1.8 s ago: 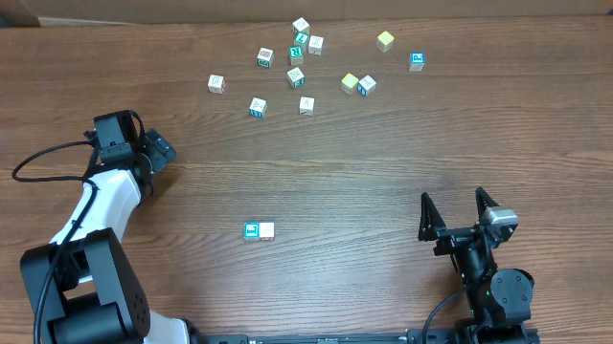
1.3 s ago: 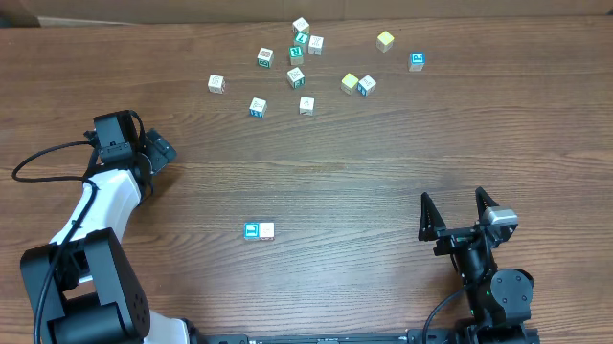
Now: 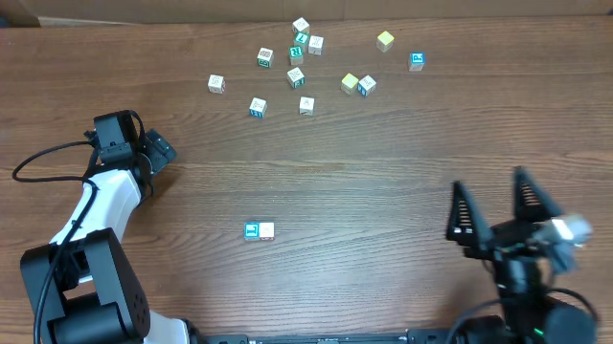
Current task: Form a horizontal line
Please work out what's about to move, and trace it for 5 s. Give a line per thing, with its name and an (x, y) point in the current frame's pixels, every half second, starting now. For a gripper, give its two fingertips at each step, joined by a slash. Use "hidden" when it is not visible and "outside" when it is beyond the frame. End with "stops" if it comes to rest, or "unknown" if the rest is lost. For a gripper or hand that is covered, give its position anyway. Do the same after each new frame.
robot's right gripper: (464, 179)/(520, 164) (464, 35)/(528, 20) outside (365, 13)/(397, 20) (371, 65)/(371, 65) (356, 97)/(357, 97) (364, 88)/(377, 90) (352, 83)/(379, 89) (356, 77)/(384, 82) (366, 73)/(390, 78) (371, 75)/(387, 78)

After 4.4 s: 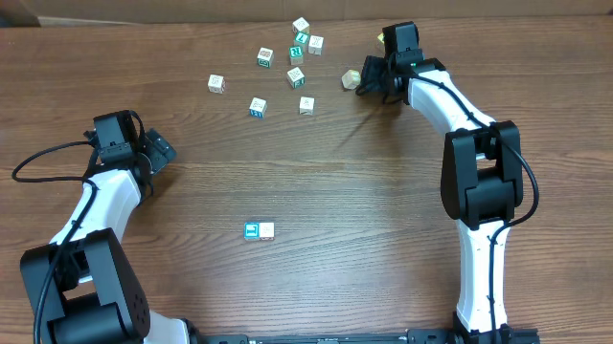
white and blue letter block: hidden hidden hidden hidden hidden (336, 171) (311, 202) (300, 210) (300, 213) stops
robot's right gripper: (366, 73)/(390, 78) (371, 74)/(386, 78) (372, 73)/(386, 76) (377, 72)/(384, 74) (402, 44)/(411, 46) (337, 152)/(344, 152) (306, 200)/(314, 200) (297, 203)/(305, 203) (296, 205)/(308, 206) (297, 200)/(313, 202) (317, 198)/(317, 198)

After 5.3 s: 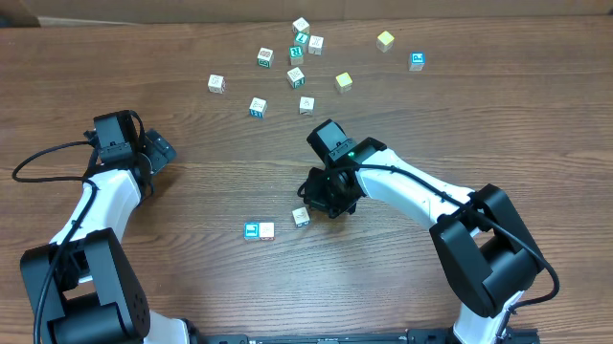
robot's right gripper: (314, 207)/(314, 207) (313, 207)/(313, 207) (307, 214)/(307, 214) (303, 220)/(303, 220) (311, 216)/(311, 216) (312, 213)/(313, 214) (315, 211)/(315, 211) (314, 212)/(314, 212) (314, 212)/(314, 212) (310, 217)/(310, 217) (306, 222)/(306, 222)

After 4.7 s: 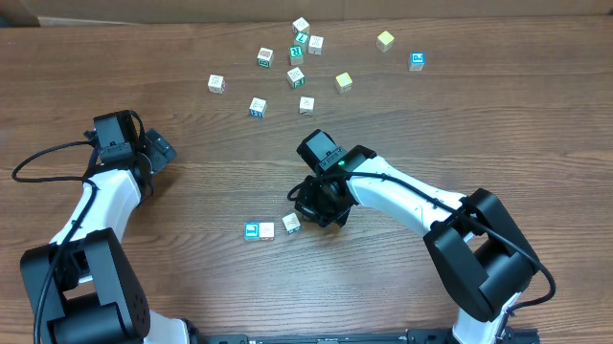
robot's right gripper: (307, 219)/(307, 219) (305, 222)/(305, 222) (306, 217)/(306, 217) (301, 223)/(301, 223) (299, 225)/(299, 225) (305, 222)/(305, 222) (301, 223)/(301, 223) (297, 227)/(297, 227) (296, 224)/(296, 225) (294, 224)/(295, 224) (309, 219)/(309, 219)

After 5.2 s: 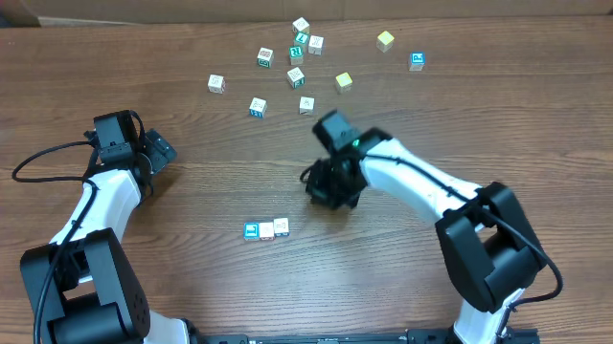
robot's right gripper: (316, 199)/(316, 199) (310, 159)/(310, 159) (283, 190)/(283, 190) (282, 199)/(282, 199) (281, 209)/(281, 209) (282, 212)/(282, 212) (281, 215)/(281, 215) (279, 219)/(279, 219) (276, 202)/(289, 200) (280, 130)/(307, 130) (296, 43)/(344, 41)

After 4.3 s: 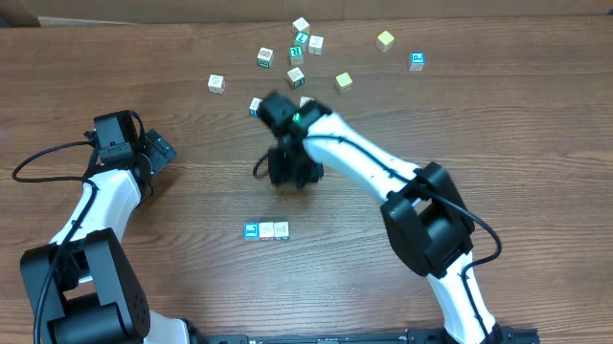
robot's right gripper: (279, 181)/(298, 180) (291, 63)/(339, 63) (287, 35)/(331, 28) (275, 25)/(315, 15) (283, 18)/(326, 7) (351, 28)/(391, 28) (400, 46)/(440, 51) (409, 46)/(448, 50) (404, 44)/(436, 47) (346, 65)/(378, 62) (342, 63)/(359, 60)

